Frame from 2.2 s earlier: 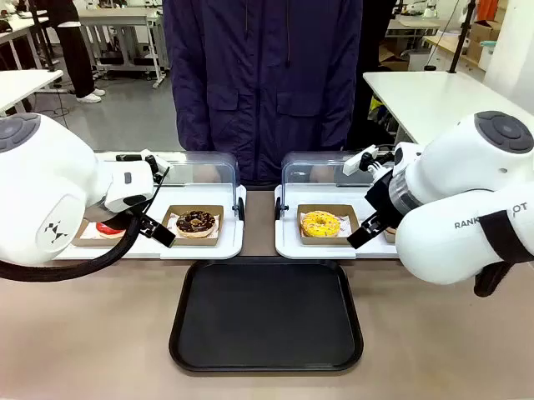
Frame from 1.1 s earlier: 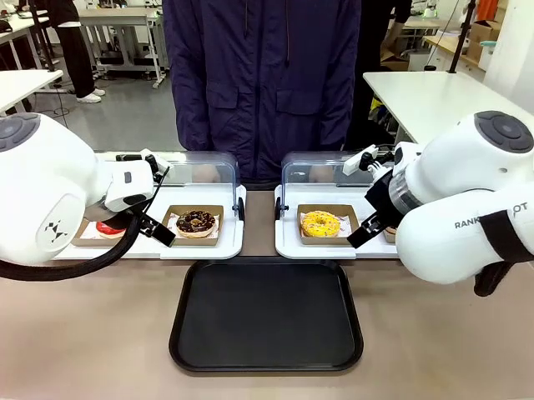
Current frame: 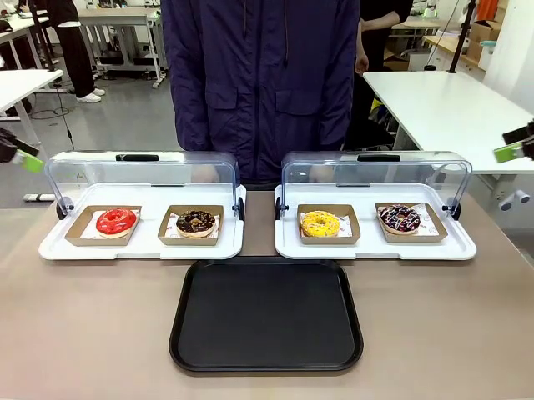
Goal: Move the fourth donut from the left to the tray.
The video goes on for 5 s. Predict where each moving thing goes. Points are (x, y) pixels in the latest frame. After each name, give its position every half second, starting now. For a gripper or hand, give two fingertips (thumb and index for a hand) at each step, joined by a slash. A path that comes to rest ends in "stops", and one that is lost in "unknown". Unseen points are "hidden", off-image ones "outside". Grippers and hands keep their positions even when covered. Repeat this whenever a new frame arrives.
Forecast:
robot's left gripper: (42, 180)/(40, 166) outside outside stops
robot's right gripper: (507, 141)/(500, 155) outside outside outside stops

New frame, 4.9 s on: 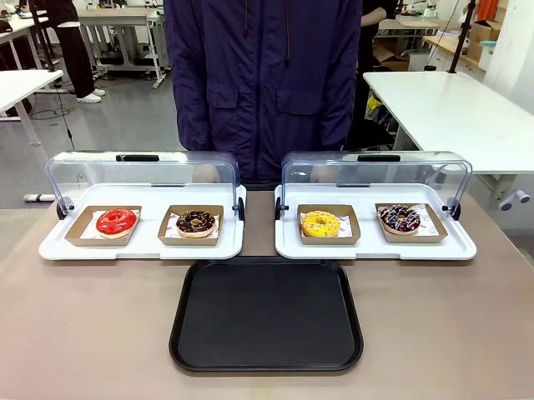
hand on the left: (217, 183)/(209, 192) (217, 183)/(209, 192) (217, 183)/(209, 192) (217, 183)/(209, 192) (217, 183)/(209, 192) (217, 183)/(209, 192) (217, 183)/(208, 192) (216, 183)/(207, 192) (213, 184)/(205, 193) (208, 184)/(200, 193) (188, 184)/(179, 193)
hand on the right: (313, 183)/(321, 192) (313, 183)/(321, 192) (313, 183)/(321, 192) (313, 183)/(321, 192) (313, 183)/(321, 192) (313, 183)/(321, 192) (320, 176)/(327, 184) (360, 142)/(364, 155) (417, 132)/(420, 155) (414, 139)/(420, 159) (412, 140)/(419, 160)

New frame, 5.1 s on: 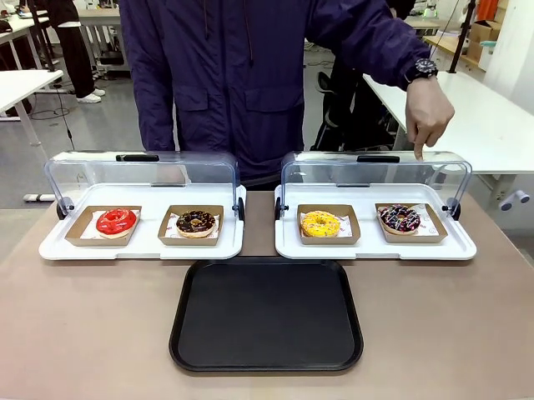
hand on the left: (183, 184)/(174, 193) (200, 184)/(192, 192) (213, 183)/(205, 192) stops
robot's right gripper: outside outside (532, 143)/outside (482, 175)/(492, 209) (455, 205)/(465, 241) (448, 215)/(457, 249) (447, 215)/(456, 250) (437, 217)/(446, 250) (432, 217)/(440, 248) (429, 226)/(435, 248) (430, 233)/(433, 242)

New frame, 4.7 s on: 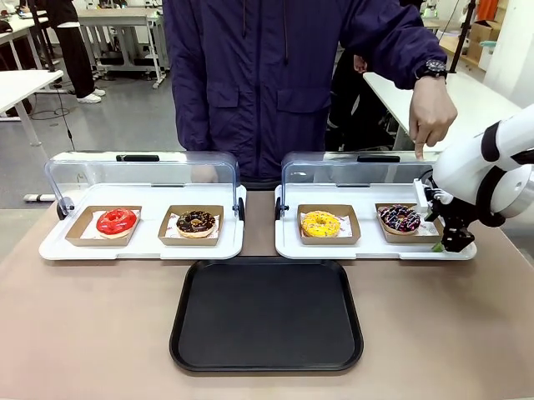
chocolate sprinkle donut with white drizzle in paper box: (410, 223) (410, 223) (411, 220) (409, 212) (407, 205) (393, 203) (348, 212) (308, 228) (274, 259) (255, 288) (254, 299)
hand on the right: (413, 140)/(419, 159) (412, 139)/(419, 159) (410, 138)/(420, 159) (371, 155)/(380, 171) (332, 172)/(341, 184) (309, 183)/(317, 191) (310, 183)/(319, 191) (311, 183)/(320, 192) outside outside (311, 183)/(320, 192)
robot's right gripper: (430, 230)/(433, 244) (430, 232)/(433, 245) (432, 240)/(432, 241) (431, 241)/(431, 241) (430, 223)/(430, 223) (416, 222)/(416, 223) (367, 227)/(367, 227) (331, 257)/(331, 257) (303, 285)/(303, 286) (281, 316)/(281, 317) (277, 330)/(277, 331)

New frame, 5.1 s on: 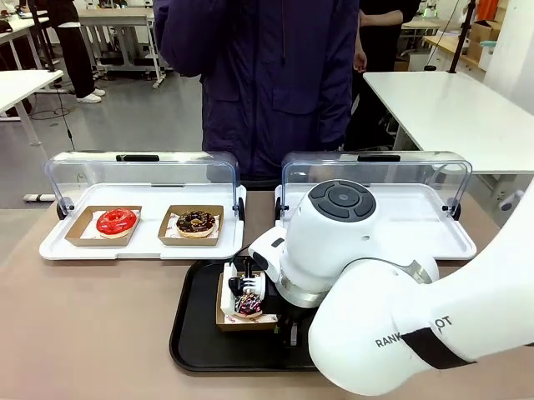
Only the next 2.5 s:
hand on the left: outside outside outside (249, 132)/(238, 149) (208, 182)/(200, 192) (218, 181)/(210, 191)
robot's right gripper: (278, 330)/(278, 331) (280, 314)/(281, 342) (283, 292)/(283, 332) (292, 274)/(292, 324) (292, 280)/(292, 329) (291, 280)/(292, 329)

